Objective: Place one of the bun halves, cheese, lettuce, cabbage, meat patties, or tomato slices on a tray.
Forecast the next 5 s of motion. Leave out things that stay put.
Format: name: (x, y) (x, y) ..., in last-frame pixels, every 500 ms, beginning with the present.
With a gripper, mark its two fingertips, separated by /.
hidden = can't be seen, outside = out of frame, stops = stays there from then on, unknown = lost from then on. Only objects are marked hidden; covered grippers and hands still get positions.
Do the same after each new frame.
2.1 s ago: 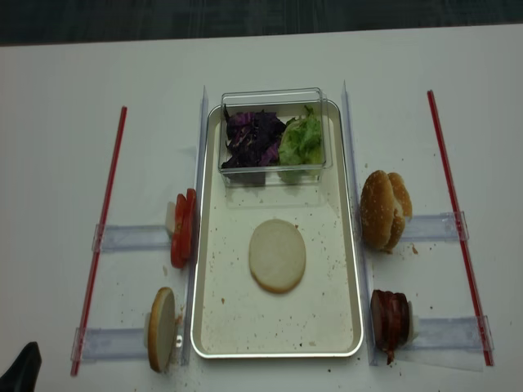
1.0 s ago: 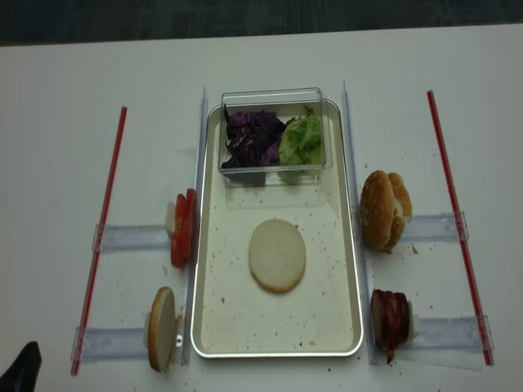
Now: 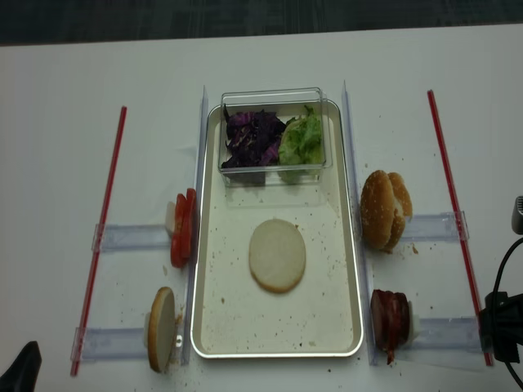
right gripper: (485, 350)/(521, 350) (476, 311)/(521, 311) (449, 226)/(506, 225) (422, 145)/(479, 143) (419, 113)/(474, 112) (406, 110)/(460, 111) (358, 116)/(410, 112) (306, 123)/(356, 111) (287, 137)/(329, 125) (293, 140)/(321, 131) (294, 139)/(318, 130)

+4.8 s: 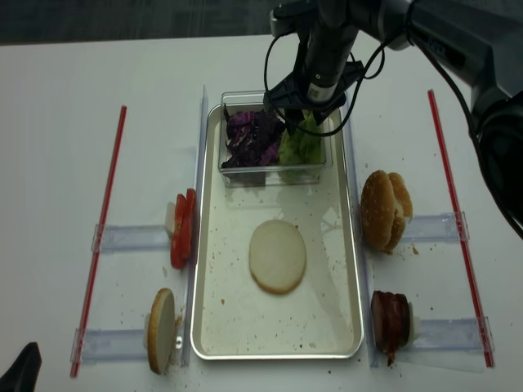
green lettuce leaf: (303, 136) (303, 137) (303, 139) (302, 141) (302, 139) (301, 121) (301, 106) (299, 92) (293, 83) (279, 74) (282, 81)
right gripper: (291, 136)/(319, 126) (299, 145)/(315, 138) (304, 147)/(315, 142) (309, 150)/(315, 146) (310, 143)/(315, 140) (305, 110)/(310, 108) (300, 80)/(304, 78) (298, 65)/(303, 63) (293, 54)/(298, 52) (279, 43)/(284, 41) (283, 51)/(288, 49)

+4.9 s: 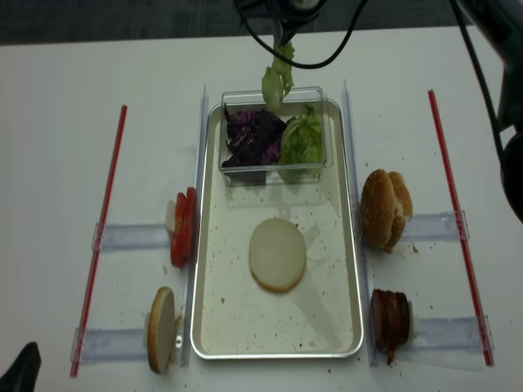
green lettuce leaf: (278, 77) (303, 101) (317, 122) (300, 149) (279, 181) (282, 203) (285, 225) (282, 242) (276, 247) stops
right gripper: (279, 47)/(284, 45) (304, 72)/(310, 70) (316, 93)/(322, 91) (295, 121)/(301, 118) (274, 155)/(280, 151) (277, 179)/(283, 175) (280, 203)/(286, 200) (278, 219)/(284, 216) (273, 222)/(279, 219) (266, 235)/(288, 213) (257, 254)/(302, 207)

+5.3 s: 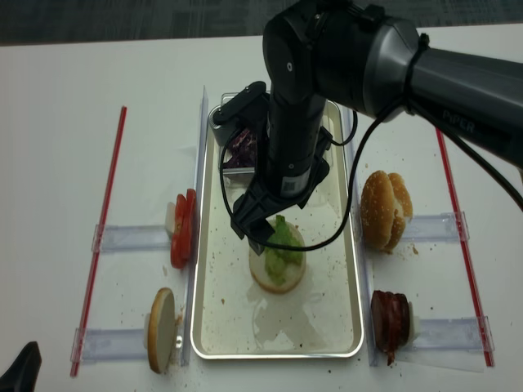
right gripper: (257, 254)/(302, 207) (280, 194)/(327, 159) (332, 145)/(382, 123) (407, 104)/(462, 98) (439, 96)/(495, 96) (443, 133)/(500, 134) (460, 207)/(521, 205) outside outside outside outside

